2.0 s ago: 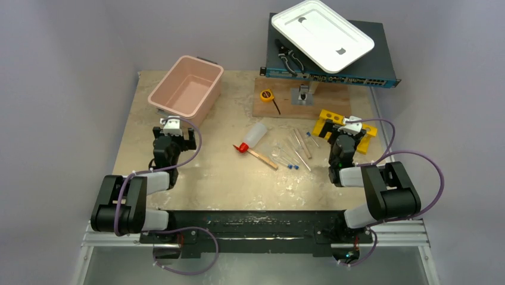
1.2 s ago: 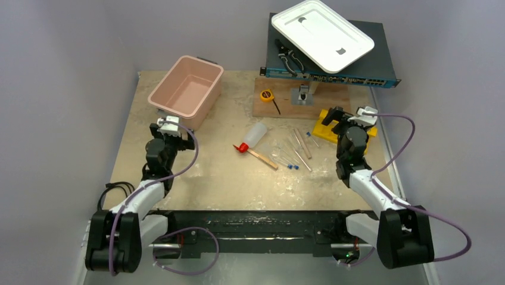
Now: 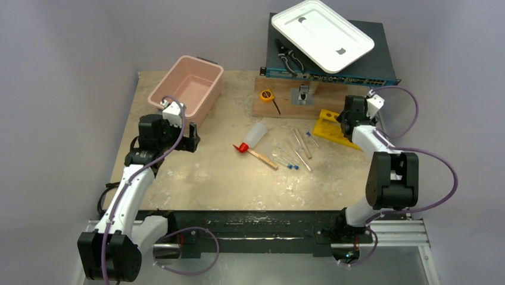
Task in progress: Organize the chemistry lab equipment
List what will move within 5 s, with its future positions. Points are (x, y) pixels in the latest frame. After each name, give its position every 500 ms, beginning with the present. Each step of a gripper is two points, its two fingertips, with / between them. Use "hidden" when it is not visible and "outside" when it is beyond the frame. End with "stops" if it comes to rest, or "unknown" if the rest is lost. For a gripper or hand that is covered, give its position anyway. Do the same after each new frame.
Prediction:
yellow test tube rack: (345, 130) (345, 130) (345, 131) (334, 136) (325, 141) (329, 148) stops
wooden test tube clamp: (303, 143) (303, 143) (303, 143) (297, 148) (292, 152) stops
clear glass test tube: (300, 156) (300, 156) (300, 156) (293, 160) (288, 163) stops
clear glass test tube: (295, 139) (295, 139) (295, 139) (290, 144) (287, 148) stops
blue-capped small tube: (313, 139) (313, 139) (313, 139) hidden hidden (313, 185) (323, 205) (328, 219) stops
robot's left gripper: (177, 133)/(199, 138) (176, 132)/(199, 139) (176, 132)/(198, 139) (177, 133)/(199, 140) (178, 134)/(199, 142) (178, 137)/(199, 145) (178, 140)/(199, 148) stops
robot's right gripper: (347, 120)/(360, 130) (347, 118)/(359, 128) (347, 121)/(354, 128) (328, 126)/(332, 130) (324, 133)/(331, 142) (323, 135)/(338, 148) (318, 133)/(330, 138) (326, 139)/(334, 142) (323, 136)/(333, 139) stops

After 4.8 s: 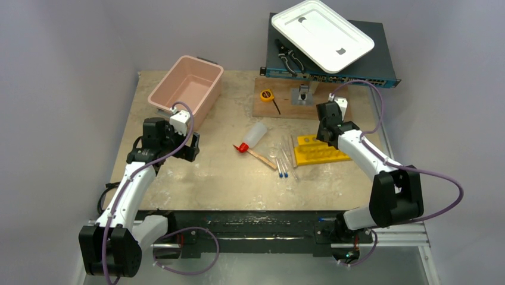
yellow test tube rack: (327, 148) (331, 155) stops
robot's right gripper: (324, 136)/(331, 137) (335, 145)/(336, 145) (332, 145)/(333, 146) (321, 137)/(333, 142) (323, 144)/(330, 145) (324, 143)/(332, 145) (324, 143)/(329, 144) (324, 145)/(329, 147) (324, 145)/(328, 147) (323, 141)/(331, 147) (295, 134)/(303, 137)

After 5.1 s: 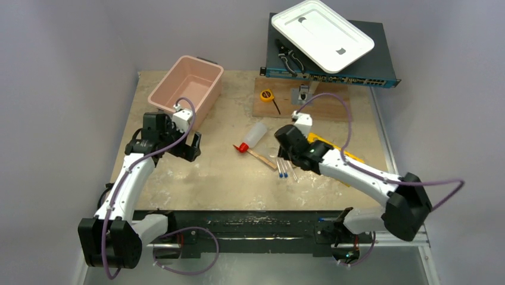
clear glass test tube: (290, 164) hidden hidden (288, 160) (284, 149) (267, 134) (231, 124) (219, 126) (217, 132) (215, 138) (213, 153)
robot's left gripper: (180, 142)/(200, 152) (185, 147)/(203, 160) (187, 147)/(203, 160) (187, 147)/(203, 161) (189, 146)/(205, 160) (204, 138)/(217, 149) (219, 126)/(228, 128) (221, 123)/(226, 124) (223, 124)/(224, 125) (221, 133)/(222, 134) (221, 150)/(222, 153)
robot's right gripper: (283, 149)/(291, 151) (284, 170)/(294, 170) (291, 168)/(299, 169) (293, 169)/(296, 170) (287, 161)/(291, 161) (274, 153)/(277, 152) (232, 143)/(236, 142) (223, 142)/(226, 141) (216, 142)/(220, 141) (218, 140)/(229, 135) (217, 141)/(229, 130)

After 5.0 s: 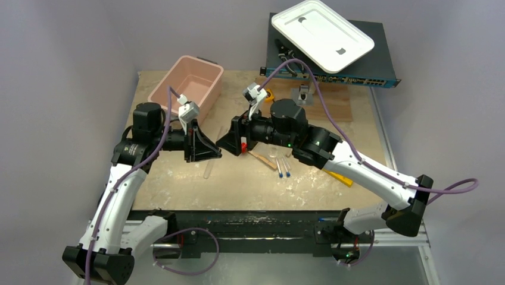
clear glass test tube: (213, 154) (213, 156) (250, 143) hidden hidden hidden hidden hidden hidden hidden hidden
robot's left gripper: (221, 150)/(222, 153) (221, 152)/(221, 155) (215, 141)/(224, 156) (205, 137)/(220, 146) stops
robot's right gripper: (217, 142)/(228, 131) (215, 136)/(219, 133) (249, 127)/(252, 126) (332, 127)/(336, 128) (349, 119)/(353, 121) (347, 119)/(351, 121) (344, 125)/(348, 127) (339, 133)/(343, 135) (338, 135)/(345, 138) (338, 126)/(351, 133) (289, 125)/(301, 127)

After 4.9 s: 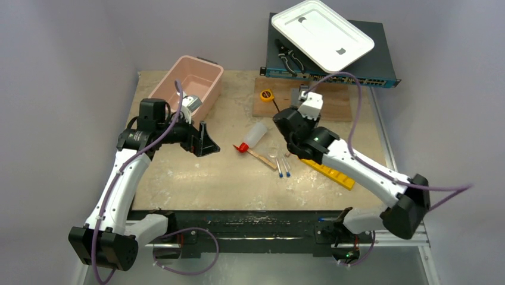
clear glass test tube: hidden hidden hidden hidden hidden (264, 135) (233, 150) (222, 153) (215, 154) (212, 153) hidden
robot's left gripper: (206, 138)/(220, 148) (204, 138)/(218, 148) (204, 139)/(218, 150) (204, 140)/(218, 151) (204, 141)/(218, 152) (206, 143)/(213, 165) (205, 132)/(208, 162) (211, 134)/(211, 155) (213, 135)/(212, 149) (211, 141)/(211, 143) (209, 140)/(209, 143)
robot's right gripper: (293, 122)/(306, 125) (286, 128)/(295, 130) (286, 134)/(293, 136) (289, 133)/(294, 135) (290, 134)/(291, 134) (273, 127)/(274, 127) (235, 153)/(236, 153) (224, 156)/(225, 156) (216, 156)/(217, 155) (212, 154)/(213, 153) (208, 144)/(217, 139)

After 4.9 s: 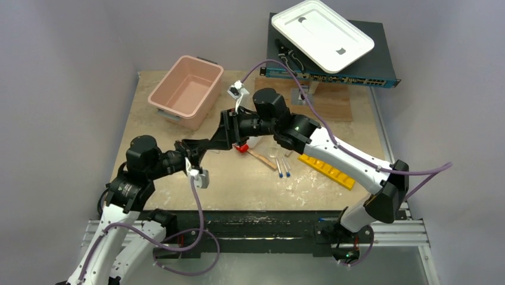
robot's left gripper: (209, 141)/(210, 144) (215, 140)/(217, 143) (219, 143)/(221, 145) (213, 136)/(226, 150) (203, 140)/(221, 151) (201, 149)/(217, 161) (201, 148)/(217, 161) (201, 146)/(218, 159) stops
robot's right gripper: (207, 146)/(216, 142) (218, 135)/(230, 128) (209, 136)/(220, 131) (214, 131)/(216, 130) (286, 150)/(288, 150) (323, 151)/(325, 152) (324, 143)/(326, 144) (323, 144)/(325, 145) (323, 145)/(325, 146) (322, 146)/(325, 147) (319, 143)/(327, 147)

